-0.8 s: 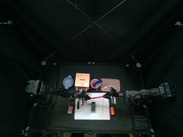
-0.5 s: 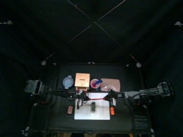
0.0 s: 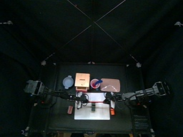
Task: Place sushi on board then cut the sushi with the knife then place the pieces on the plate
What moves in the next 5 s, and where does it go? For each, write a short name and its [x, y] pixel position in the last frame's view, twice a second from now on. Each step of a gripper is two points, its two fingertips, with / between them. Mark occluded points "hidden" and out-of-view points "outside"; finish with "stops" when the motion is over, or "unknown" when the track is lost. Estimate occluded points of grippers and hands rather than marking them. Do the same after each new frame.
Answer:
red plastic knife: [98, 102] [98, 103] [98, 103] [98, 103] [98, 103] [98, 104] [97, 104] [97, 101] [97, 104] [98, 106] [98, 106]
dark green sushi piece: [93, 104] [93, 104] [93, 104] [93, 104] [93, 104] [93, 104] [93, 103] [93, 100] stops
robot's left gripper: [89, 101]/[89, 103] [89, 103]/[89, 104] [89, 103]/[89, 105] [89, 103]/[89, 105] [89, 104]/[89, 105] [89, 104]/[89, 106] [89, 104]/[89, 106] [89, 101]/[89, 102] [89, 103]/[89, 105] [89, 105]/[89, 106] [89, 106]/[89, 107]
robot's right gripper: [104, 103]/[104, 103] [104, 105]/[104, 104] [104, 105]/[104, 105] [104, 105]/[104, 105] [104, 105]/[104, 104] [103, 104]/[103, 104] [103, 104]/[103, 104] [102, 101]/[102, 101] [104, 104]/[104, 104] [105, 107]/[105, 107] [105, 108]/[105, 108]

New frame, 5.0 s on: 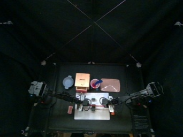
robot's right gripper: [105, 108]/[105, 108] [104, 108]/[104, 108] [104, 108]/[104, 108] [104, 106]/[104, 106] [103, 105]/[103, 105] [105, 108]/[105, 108] [105, 110]/[105, 110] [105, 111]/[105, 111] [104, 111]/[104, 111] [103, 111]/[103, 111] [104, 109]/[104, 109]

